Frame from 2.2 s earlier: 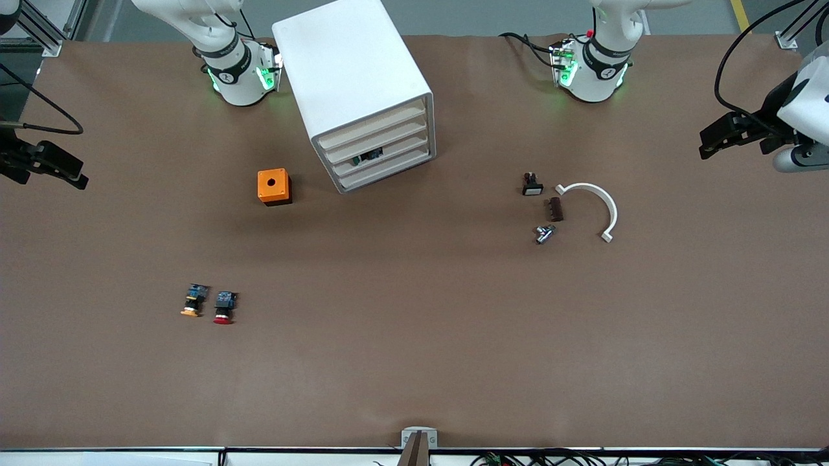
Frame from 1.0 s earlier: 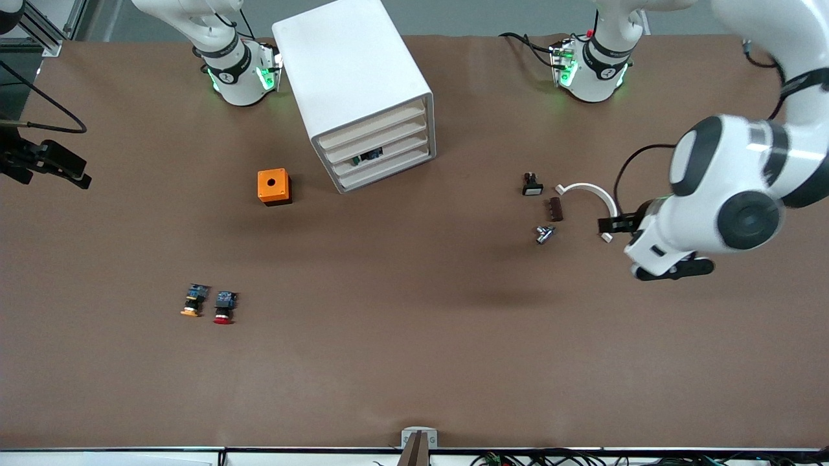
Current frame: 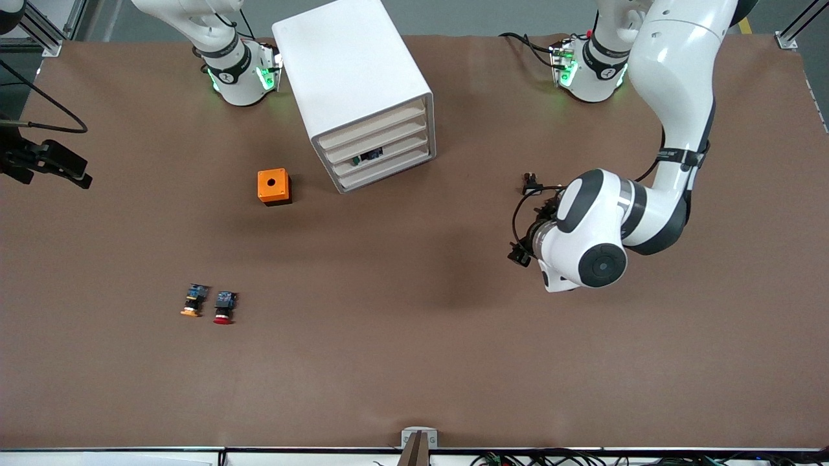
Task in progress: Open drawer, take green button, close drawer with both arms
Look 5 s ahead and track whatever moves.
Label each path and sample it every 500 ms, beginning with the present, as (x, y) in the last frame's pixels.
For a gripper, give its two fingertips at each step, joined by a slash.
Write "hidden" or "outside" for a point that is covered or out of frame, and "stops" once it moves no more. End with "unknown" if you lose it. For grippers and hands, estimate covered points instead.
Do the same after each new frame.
white drawer: (365, 120) (365, 120) (365, 120) (365, 120) (365, 120) (365, 120) (365, 120) (372, 135) (382, 159) (387, 172) (387, 173)
green push button: (367, 157) (367, 157) (367, 157) (367, 157) (367, 157) (367, 157) (367, 157) (373, 172) (384, 196) (390, 210) (389, 211)
robot's left gripper: (514, 243)/(536, 212) (486, 225)/(489, 190) (449, 211)/(448, 181) (429, 188)/(426, 164) (408, 165)/(403, 146) (401, 152)/(398, 140) (398, 146)/(396, 138) (400, 153)/(399, 150) (419, 196)/(418, 192) (427, 220)/(425, 205) (481, 254)/(478, 222)
robot's right gripper: (33, 179)/(87, 184) (34, 179)/(88, 183) (34, 179)/(88, 183) (34, 179)/(88, 183) (34, 178)/(89, 183) (35, 178)/(89, 183) (35, 178)/(89, 183) (36, 178)/(90, 183) (73, 175)/(123, 185) (205, 171)/(248, 189) (254, 189)/(295, 204)

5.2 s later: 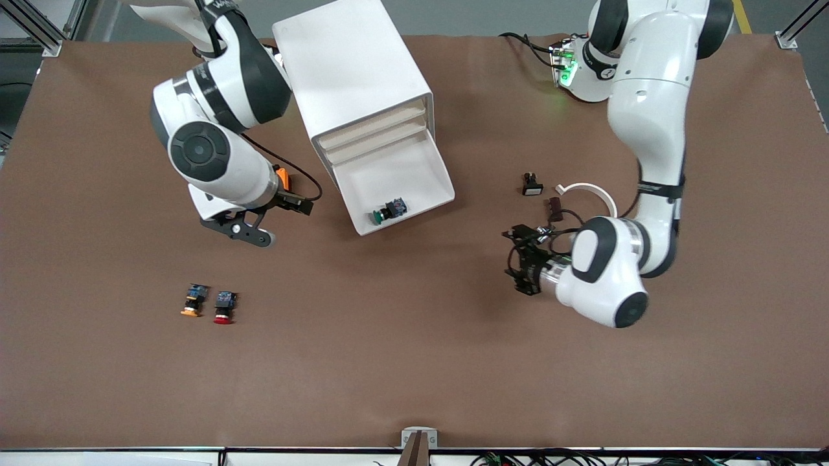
white drawer: (387, 173) (387, 173) (387, 173) (387, 173) (387, 173) (387, 173) (387, 173) (387, 173) (384, 166) (380, 156) (376, 146)
green push button: (389, 211) (389, 211) (389, 211) (389, 211) (389, 211) (387, 211) (359, 224) (302, 258) (273, 281) (261, 297) (249, 312)
robot's left gripper: (509, 269)/(506, 234) (551, 264)/(557, 224) (550, 261)/(570, 225) (562, 261)/(590, 232) (567, 261)/(597, 235) (568, 261)/(599, 236) (555, 267)/(585, 244) (515, 255)/(545, 237) (453, 240)/(485, 227) (419, 218)/(450, 206) (403, 192)/(433, 179)
robot's right gripper: (262, 193)/(301, 207) (313, 187)/(346, 209) (366, 191)/(388, 220) (378, 188)/(398, 215) (384, 188)/(402, 212) (390, 195)/(398, 206) (371, 202)/(381, 213) (302, 238)/(316, 247) (249, 287)/(264, 289) (248, 308)/(263, 309) (239, 301)/(254, 304)

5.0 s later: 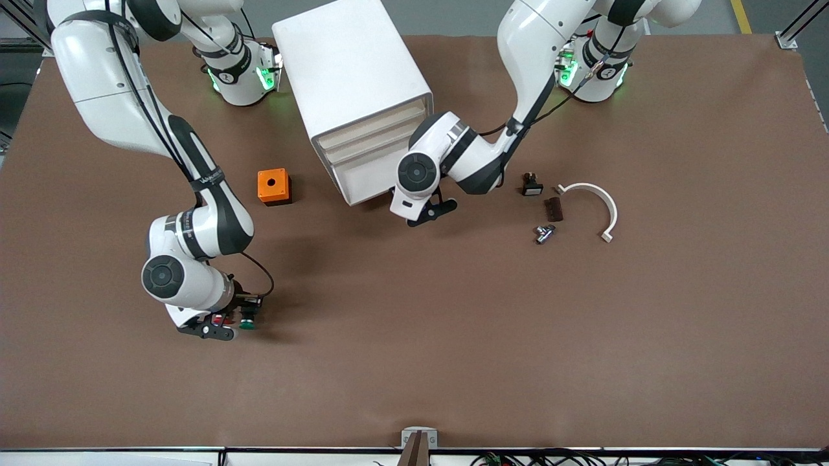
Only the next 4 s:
white drawer: (376, 145) (370, 132) (365, 120) stops
robot's left gripper: (402, 190)/(432, 177) (394, 170)/(424, 158) (391, 162)/(420, 151) (408, 191)/(439, 177) (481, 244)/(512, 221) (560, 239)/(597, 215) (653, 200)/(699, 180) (690, 181)/(746, 171) (715, 156)/(773, 150)
robot's right gripper: (240, 301)/(255, 303) (233, 300)/(261, 305) (167, 305)/(207, 313) (79, 278)/(123, 281) (55, 209)/(102, 209) (36, 185)/(89, 187) (51, 185)/(102, 192) (37, 184)/(91, 187) (26, 184)/(82, 187)

